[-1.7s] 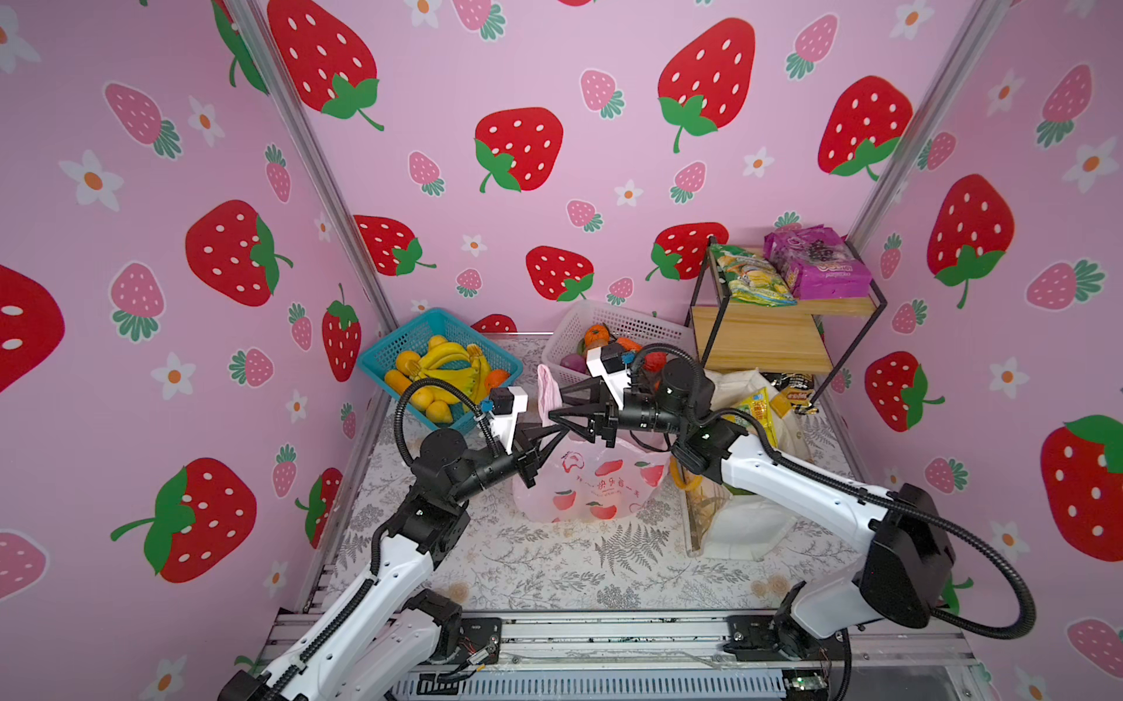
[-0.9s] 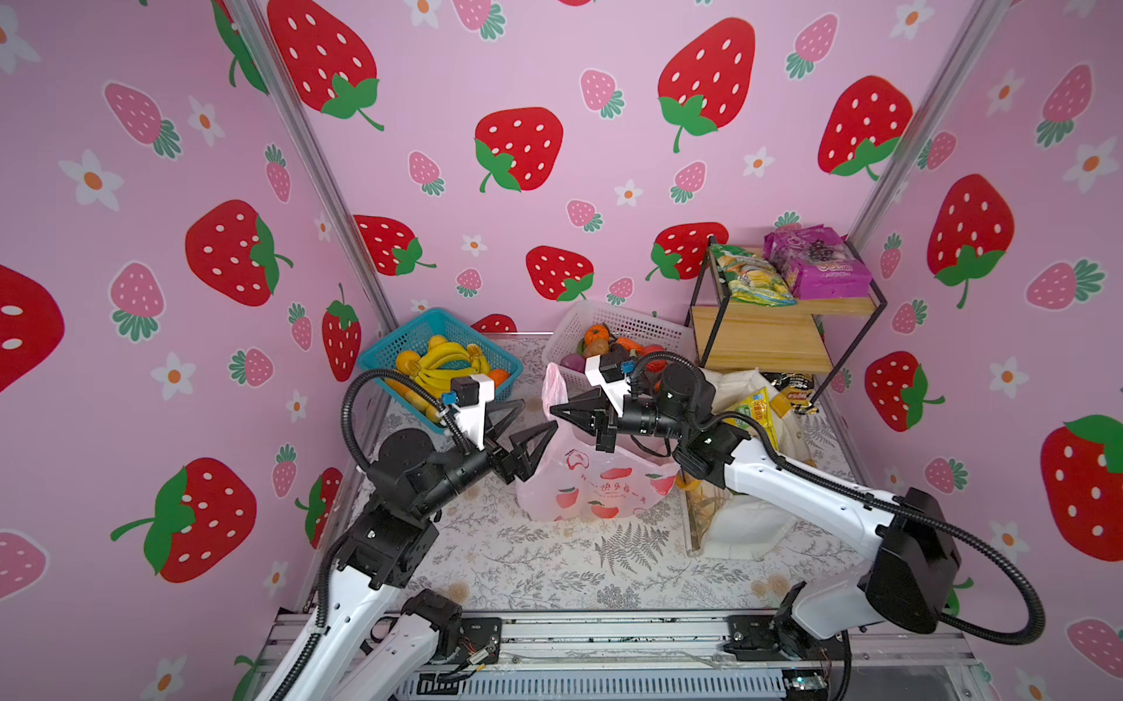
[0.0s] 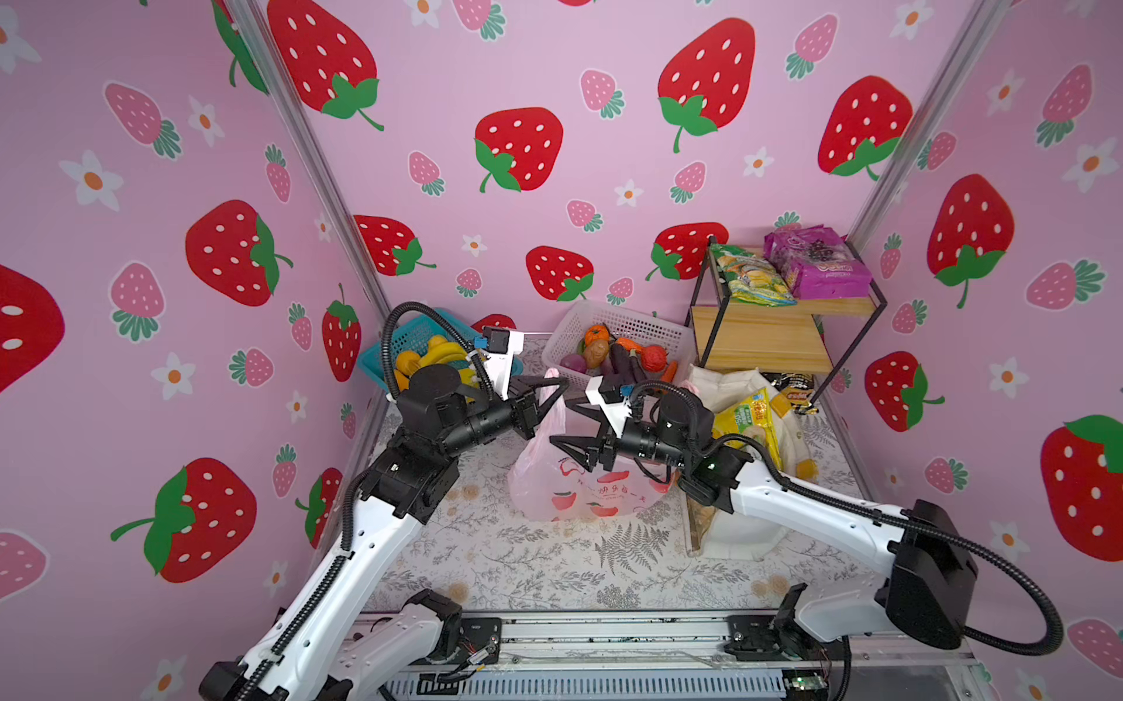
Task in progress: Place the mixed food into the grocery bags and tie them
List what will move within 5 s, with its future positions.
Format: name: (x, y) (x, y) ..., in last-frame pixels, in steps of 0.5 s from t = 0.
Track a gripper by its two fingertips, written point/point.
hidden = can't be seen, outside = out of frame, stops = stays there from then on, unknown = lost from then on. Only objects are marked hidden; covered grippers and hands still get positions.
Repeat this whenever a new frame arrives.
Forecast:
pink fruit-print plastic bag: (588, 459) (586, 456) (586, 456) (589, 451) (584, 452) (578, 448) stops
robot's left gripper: (567, 382)/(567, 382) (565, 383)/(565, 383) (563, 380)/(563, 380) (555, 377)/(555, 377) (554, 373)/(554, 373) (526, 355)/(526, 355) (515, 352)/(515, 352) (508, 346)/(512, 345) (488, 348)/(518, 352) (613, 352)/(650, 370) (650, 357)/(652, 358)
robot's right gripper: (550, 439)/(564, 408) (536, 431)/(546, 415) (531, 442)/(548, 416) (533, 411)/(548, 402) (538, 433)/(572, 408) (573, 449)/(603, 401) (647, 404)/(677, 379) (638, 390)/(643, 386) (635, 394)/(635, 394) (634, 397)/(634, 397) (635, 400)/(645, 393)

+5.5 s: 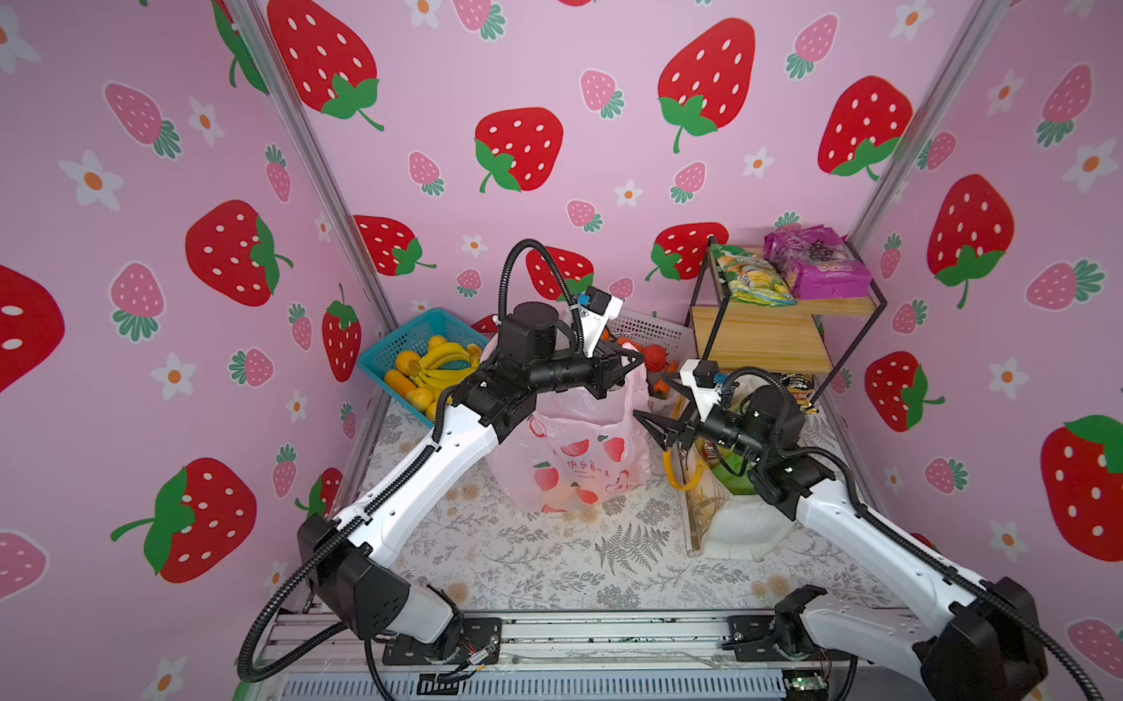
robot's left gripper: (643, 357)/(643, 357) (647, 369)/(647, 369) (649, 372)/(649, 372) (650, 376)/(650, 376) (640, 374)/(640, 374) (635, 369)/(635, 369) (636, 369)/(636, 369) (562, 378)/(589, 393) (497, 381)/(543, 390) (511, 361)/(551, 373) (544, 370)/(546, 371)
robot's right gripper: (635, 411)/(658, 379) (621, 408)/(623, 402) (619, 409)/(635, 388) (621, 384)/(639, 381) (611, 405)/(640, 393) (630, 414)/(652, 383) (624, 402)/(624, 400) (630, 397)/(630, 397) stops

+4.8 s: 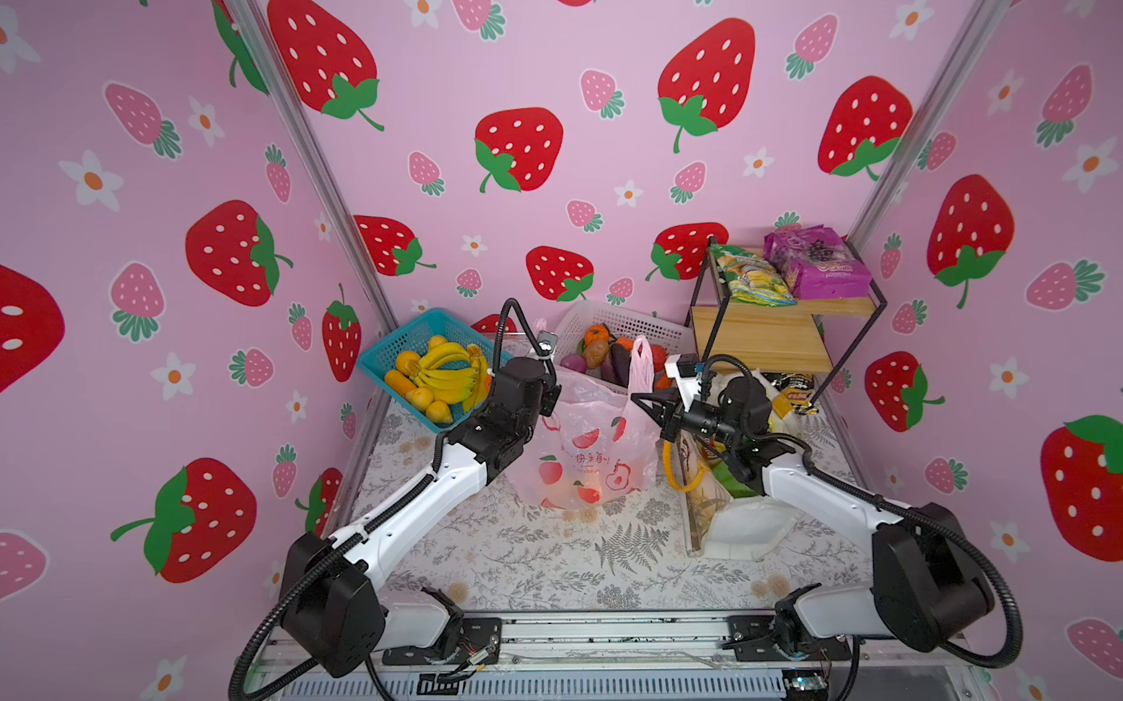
robot's left gripper: (533, 364)/(542, 367) (576, 400)/(577, 401) (597, 407)/(602, 417) (551, 388)/(579, 419) (568, 385)/(595, 416) (577, 391)/(581, 396) (574, 391)/(574, 391) (586, 418)/(586, 418) (596, 406)/(596, 406) stops
robot's right gripper: (632, 396)/(632, 396) (630, 387)/(630, 387) (622, 392)/(622, 392) (623, 391)/(623, 391) (623, 391)/(623, 391) (623, 391)/(623, 391) (622, 394)/(622, 394) (622, 391)/(622, 390) (618, 406)/(619, 402) (611, 408)/(613, 399) (608, 402)/(609, 398)

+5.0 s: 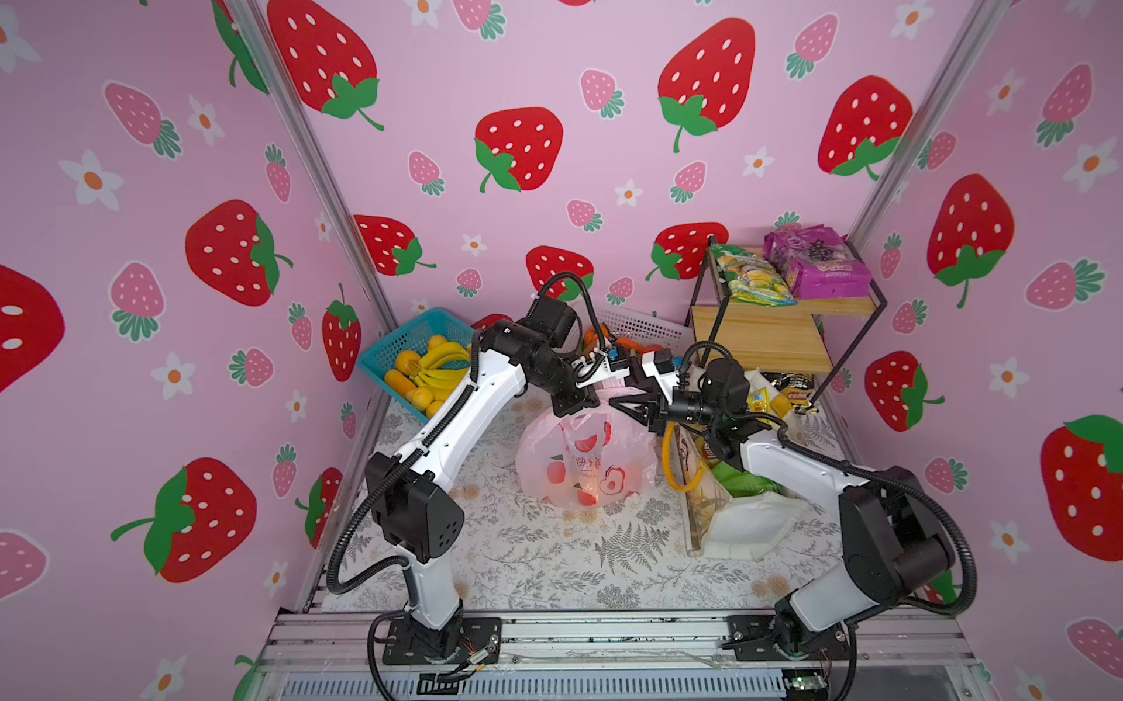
robot's left gripper: (599, 405)/(599, 405) (593, 388)/(600, 413) (604, 348)/(621, 367) (610, 370)/(610, 370) (598, 409)/(598, 409) stops
robot's right gripper: (608, 403)/(609, 398) (609, 397)/(609, 397) (612, 405)/(612, 405) (615, 398)/(615, 398) (608, 400)/(608, 400) (607, 397)/(607, 397) (605, 395)/(605, 395) (607, 399)/(608, 398) (610, 402)/(614, 398) (616, 400)/(625, 393) (617, 410)/(632, 395)

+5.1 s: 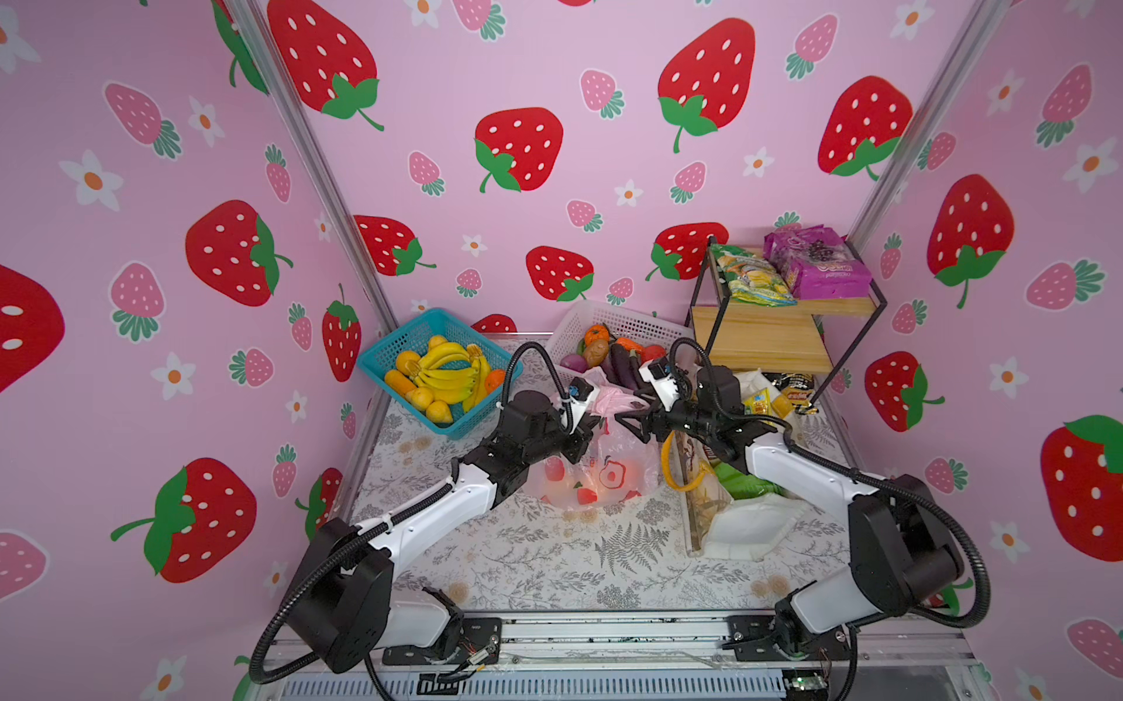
robot's left gripper: (599, 418)/(599, 418) (601, 420)/(601, 420) (601, 422)/(601, 422) (601, 421)/(601, 421) (602, 421)/(602, 421) (597, 423)/(597, 423) (571, 396)/(589, 411) (584, 393)/(602, 423) (598, 393)/(609, 418) (603, 408)/(604, 410) (600, 407)/(600, 407)
robot's right gripper: (616, 415)/(633, 397) (607, 419)/(628, 396) (608, 401)/(624, 383) (608, 408)/(618, 391) (603, 407)/(609, 395) (604, 395)/(604, 395) (613, 394)/(613, 394) stops

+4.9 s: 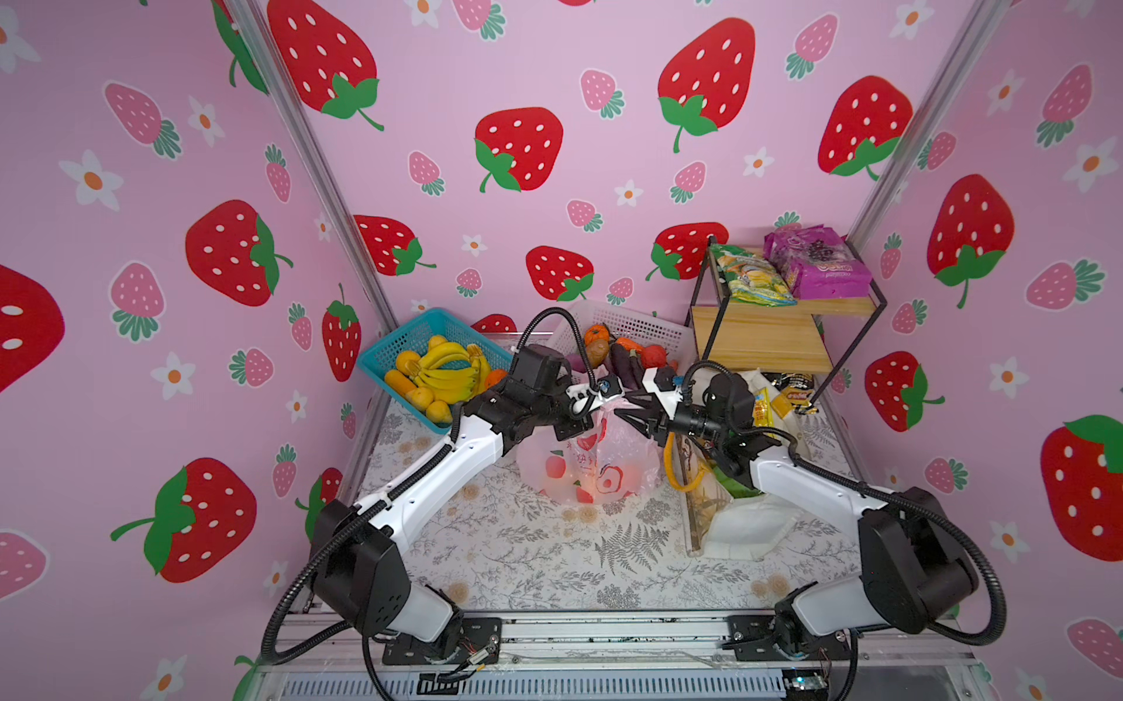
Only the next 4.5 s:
robot's left gripper: (600, 407)/(600, 407) (602, 413)/(602, 413) (599, 414)/(599, 414) (585, 408)/(587, 417) (587, 408)/(587, 408) (597, 418)/(597, 418) (614, 422)/(614, 422) (609, 418)/(621, 425) (584, 390)/(590, 394) (601, 404)/(604, 408)

